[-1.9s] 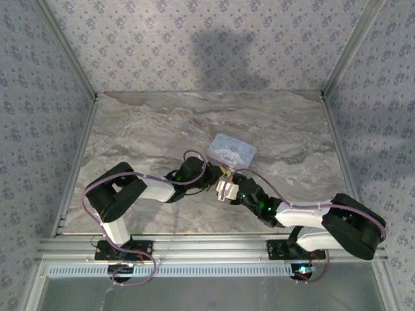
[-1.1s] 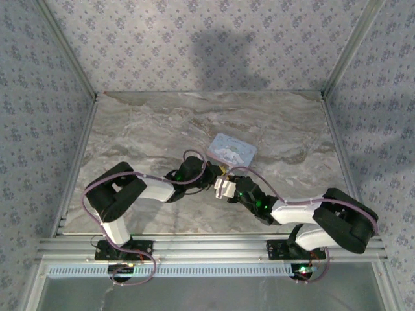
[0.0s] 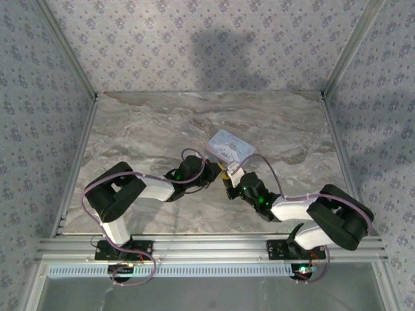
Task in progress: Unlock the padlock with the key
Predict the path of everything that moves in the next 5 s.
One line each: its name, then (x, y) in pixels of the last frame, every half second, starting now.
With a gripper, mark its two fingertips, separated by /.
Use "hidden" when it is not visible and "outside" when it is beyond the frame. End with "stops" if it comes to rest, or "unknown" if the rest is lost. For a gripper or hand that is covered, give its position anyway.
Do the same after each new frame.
light blue cartoon tin box: (230, 151) (229, 152) (228, 154) (229, 155) (230, 154) (226, 153) (222, 152) stops
small silver key: hidden hidden (227, 178) (230, 179) (224, 182) (224, 181) (223, 180) (221, 179) (219, 178) (216, 177) (215, 176)
robot's left gripper: (222, 169)/(222, 169) (216, 175)/(222, 169) (193, 165)/(204, 155) (196, 148)/(212, 144) (202, 153)/(216, 150) (201, 158)/(215, 155) (199, 165)/(213, 161) stops
robot's right gripper: (225, 175)/(225, 175) (226, 177)/(226, 177) (228, 181)/(228, 181) (229, 183)/(231, 183) (232, 177)/(240, 176) (233, 168)/(241, 168) (231, 162)/(239, 161) (226, 170)/(232, 168) (221, 169)/(226, 168) stops

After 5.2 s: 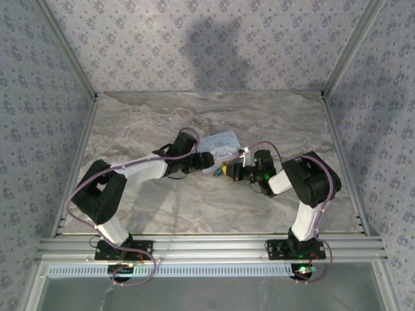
small blue padlock: (219, 172) (222, 170) (226, 169) (232, 170) (235, 178) (236, 189) (237, 201) stops
small silver key: (215, 176) (218, 174) (222, 172) (228, 173) (231, 181) (232, 193) (233, 206) stops
robot's left gripper: (198, 167)/(211, 162) (196, 168)/(210, 163) (194, 170)/(209, 166) (182, 161)/(199, 155) (167, 163)/(185, 156) (166, 164)/(184, 157) (166, 165)/(185, 158) (158, 156)/(174, 146) (124, 149)/(145, 143) (114, 155)/(137, 151) (120, 150)/(143, 150)
robot's right gripper: (223, 168)/(223, 168) (227, 167)/(227, 167) (231, 166)/(231, 166) (236, 163)/(236, 163) (245, 183)/(245, 183) (244, 203)/(244, 203) (240, 197)/(244, 197) (250, 167)/(263, 168) (276, 154)/(298, 159) (277, 151)/(299, 153) (276, 148)/(298, 149)

